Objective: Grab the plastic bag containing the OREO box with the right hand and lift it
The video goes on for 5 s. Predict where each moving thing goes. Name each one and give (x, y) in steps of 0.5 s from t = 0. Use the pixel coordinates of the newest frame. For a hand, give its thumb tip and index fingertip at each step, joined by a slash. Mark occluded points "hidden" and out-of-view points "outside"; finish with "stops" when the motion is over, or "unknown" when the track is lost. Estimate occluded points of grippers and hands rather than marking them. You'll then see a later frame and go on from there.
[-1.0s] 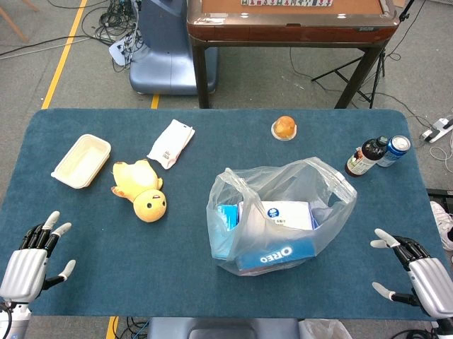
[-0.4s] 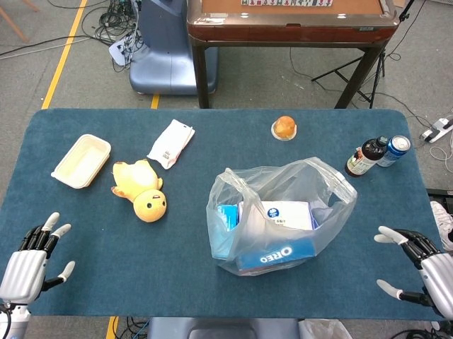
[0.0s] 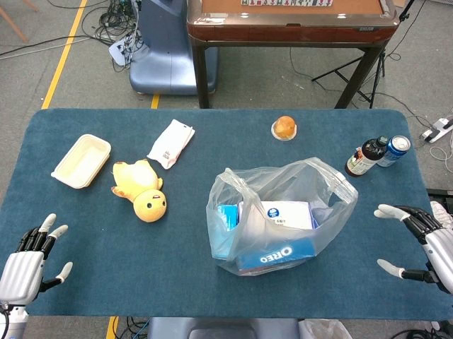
clear plastic bag with OREO box and other packages: (275, 219) (275, 219) (272, 217) (266, 218) (262, 221) (256, 227) (251, 228) stops
left robot hand: (71, 263)/(54, 215) (71, 262)/(54, 214) (69, 263)/(52, 215) (62, 265)/(44, 217) (62, 265)/(44, 217) (61, 265)/(42, 217) (58, 266)/(37, 218) stops
right robot hand: (378, 261)/(379, 206) (360, 251)/(361, 186) (326, 240)/(316, 180) (296, 258)/(275, 196) (278, 266)/(253, 203) (257, 273)/(229, 212) (248, 273)/(215, 209) (247, 263)/(213, 203) (244, 255)/(208, 205) (243, 231)/(203, 200) (246, 208)/(222, 201)

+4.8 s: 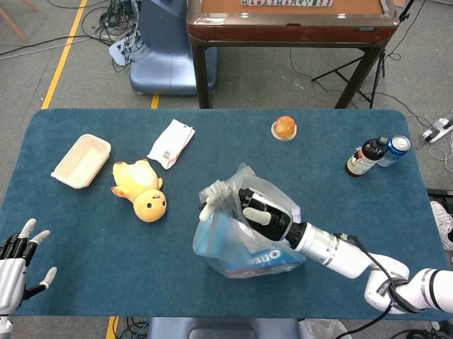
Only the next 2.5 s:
clear plastic bag with OREO box and other packages: (249, 227) (255, 226) (253, 231) (242, 227) (233, 217) (236, 191)
right robot hand: (244, 210)/(209, 202) (248, 206)/(243, 200) (235, 234)/(200, 218) (246, 209)/(218, 203) (256, 185)/(237, 188) (264, 173)/(256, 172)

